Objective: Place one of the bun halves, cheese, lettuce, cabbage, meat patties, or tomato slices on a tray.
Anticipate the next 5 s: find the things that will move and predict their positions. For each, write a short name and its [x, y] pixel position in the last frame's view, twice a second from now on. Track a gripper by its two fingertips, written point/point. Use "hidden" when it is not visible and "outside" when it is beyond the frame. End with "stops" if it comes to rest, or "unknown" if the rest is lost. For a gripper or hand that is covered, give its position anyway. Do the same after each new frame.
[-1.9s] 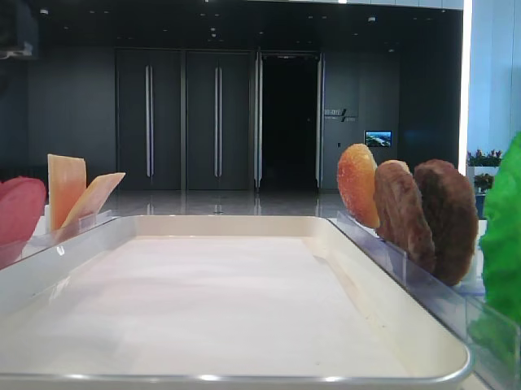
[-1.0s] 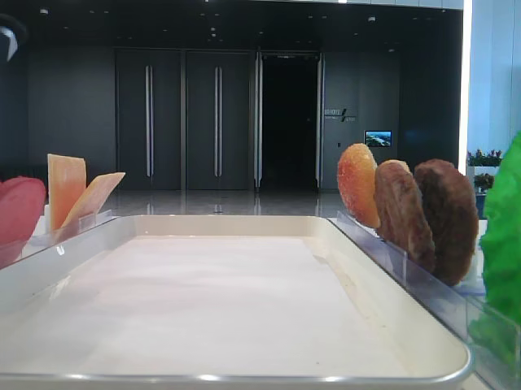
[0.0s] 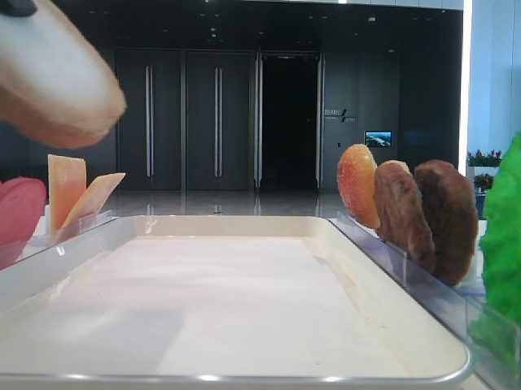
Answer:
toasted bun half: [42, 68] [139, 175] [160, 206] [181, 237] [192, 261] [185, 269] [168, 292] [165, 311] stops
black robot gripper: [24, 11]/[0, 42] [138, 134]/[102, 160] [158, 168]/[123, 192] [178, 202]/[144, 223] [189, 227]/[155, 246] [183, 222]/[130, 255] [147, 183]/[61, 235] [86, 104]/[3, 138] outside outside outside

